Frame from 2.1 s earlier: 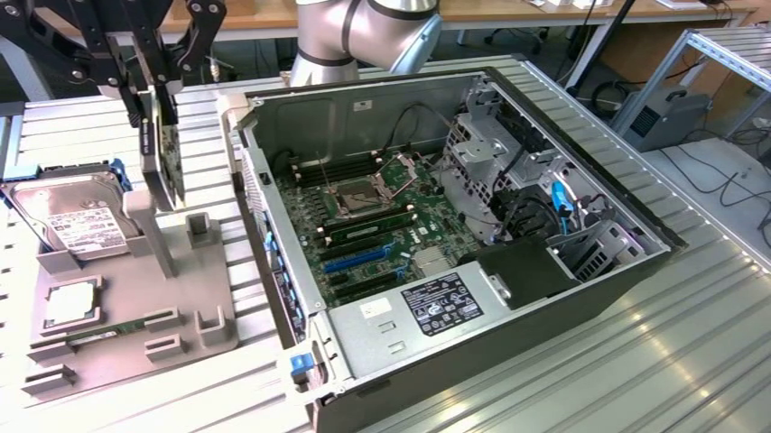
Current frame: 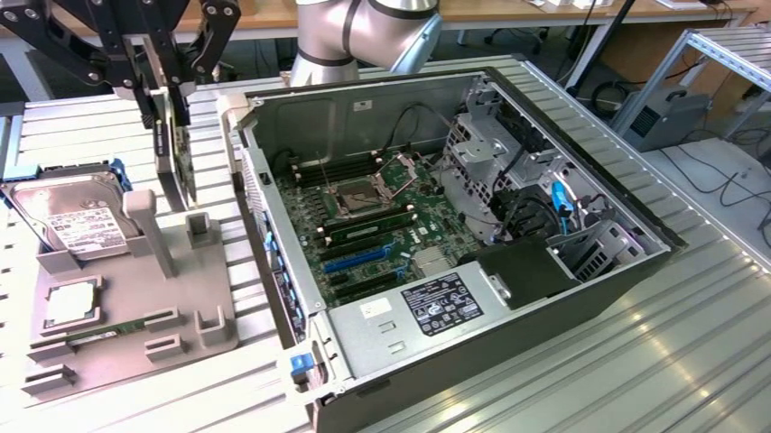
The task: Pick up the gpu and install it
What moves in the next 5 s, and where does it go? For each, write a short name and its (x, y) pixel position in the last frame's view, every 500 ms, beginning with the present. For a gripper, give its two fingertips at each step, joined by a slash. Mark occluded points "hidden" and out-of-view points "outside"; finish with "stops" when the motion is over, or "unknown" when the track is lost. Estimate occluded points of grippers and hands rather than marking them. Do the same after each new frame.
graphics card: (172, 146) (176, 146) (179, 146) (183, 146) (186, 146) (189, 146) (193, 146) (198, 146) (204, 145) (210, 144) (214, 144)
gripper: (180, 118)/(157, 121) (184, 118)/(161, 121) (187, 118)/(164, 121) (190, 118)/(167, 121) (193, 118)/(170, 121) (197, 118)/(174, 121) (199, 118)/(177, 121) (203, 118)/(181, 120) (211, 117)/(189, 120) (215, 117)/(193, 119) (218, 117)/(197, 119)

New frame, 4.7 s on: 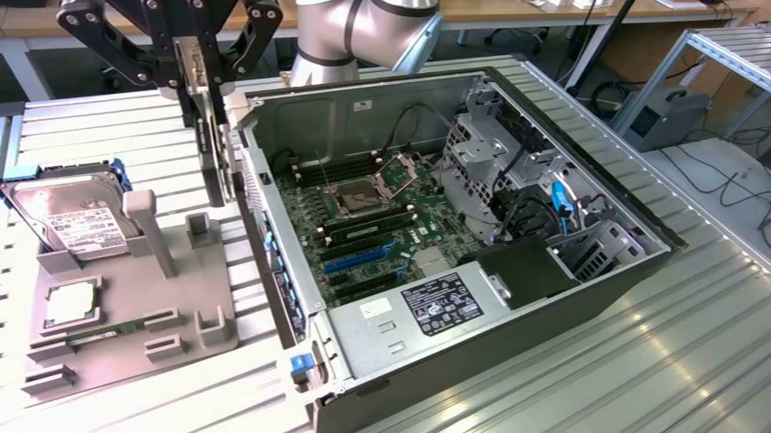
graphics card: (211, 144) (215, 144) (220, 144) (224, 144) (228, 144) (232, 144) (236, 144) (240, 144) (245, 144) (250, 144) (255, 144)
gripper: (216, 117)/(195, 119) (220, 117)/(198, 119) (224, 116)/(203, 119) (228, 116)/(207, 118) (232, 116)/(211, 118) (236, 116)/(215, 118) (238, 116)/(217, 118) (242, 116)/(221, 119) (247, 117)/(227, 120) (252, 118)/(232, 120) (259, 119)/(239, 121)

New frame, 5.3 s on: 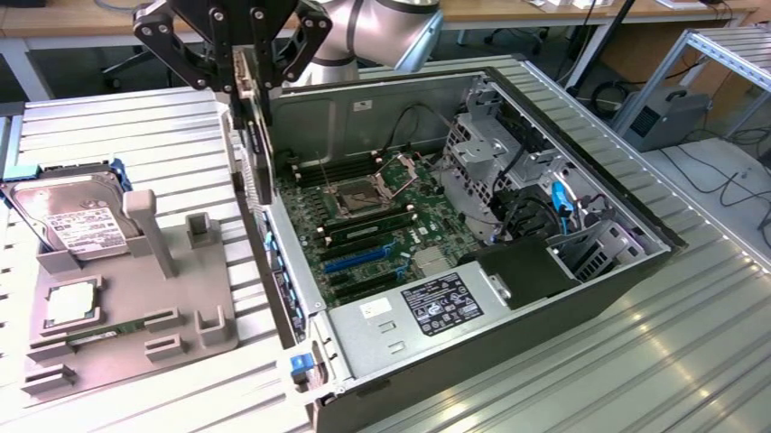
graphics card: (258, 144) (262, 145) (267, 146) (271, 146) (276, 146) (280, 147) (285, 147) (289, 148) (294, 148) (300, 148) (305, 149)
gripper: (262, 119)/(242, 122) (266, 120)/(246, 123) (270, 121)/(250, 123) (274, 122)/(254, 124) (278, 123)/(259, 125) (282, 123)/(263, 126) (287, 124)/(268, 127) (291, 125)/(272, 127) (296, 126)/(278, 128) (301, 127)/(283, 129) (307, 127)/(289, 130)

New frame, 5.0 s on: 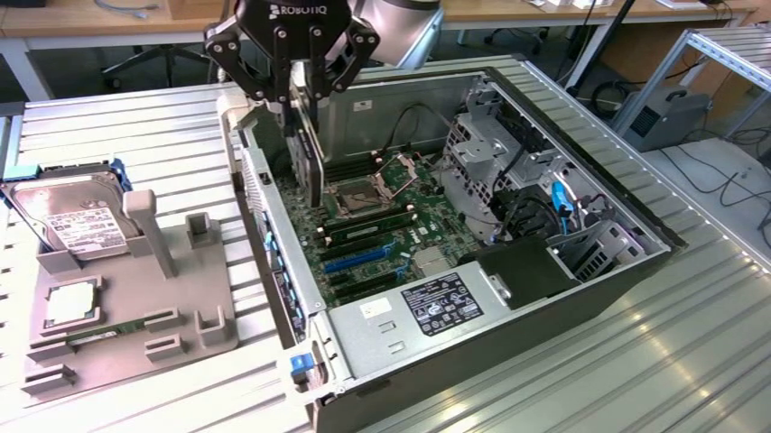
graphics card: (305, 149) (310, 150) (315, 151) (319, 152) (324, 152) (329, 153) (334, 154) (339, 154) (345, 155) (350, 156) (355, 156)
gripper: (307, 127)/(289, 130) (313, 128)/(295, 130) (317, 128)/(299, 131) (320, 129)/(303, 131) (324, 130)/(307, 132) (329, 131)/(312, 133) (333, 131)/(316, 134) (338, 132)/(321, 134) (343, 132)/(327, 135) (348, 133)/(332, 135) (354, 133)/(337, 136)

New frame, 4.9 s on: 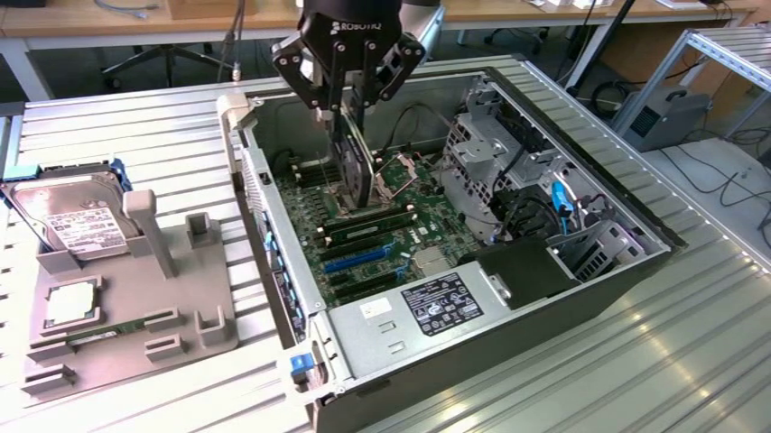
graphics card: (354, 156) (359, 156) (364, 156) (369, 157) (374, 157) (379, 158) (384, 159) (389, 160) (394, 162) (399, 164) (400, 165)
gripper: (353, 133)/(337, 136) (358, 134)/(342, 136) (362, 134)/(346, 137) (366, 135)/(351, 137) (372, 136)/(356, 138) (376, 136)/(361, 138) (381, 137)/(366, 139) (386, 138)/(371, 141) (392, 139)/(377, 142) (395, 142)/(380, 144) (396, 145)/(381, 147)

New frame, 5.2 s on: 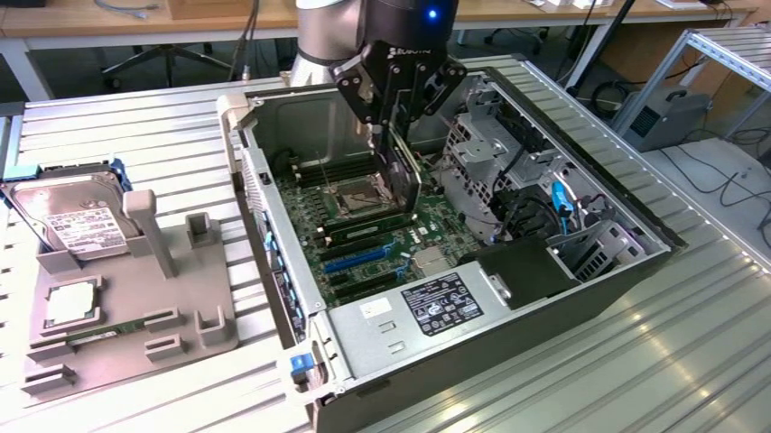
graphics card: (400, 166) (403, 167) (404, 167) (404, 166) (404, 166) (405, 166) (409, 168) (421, 170) stops
gripper: (397, 145)/(382, 148) (400, 147)/(385, 149) (400, 145)/(386, 148) (400, 144)/(387, 146) (401, 144)/(388, 146) (403, 144)/(389, 146) (404, 146)/(390, 149) (419, 150)/(406, 152) stops

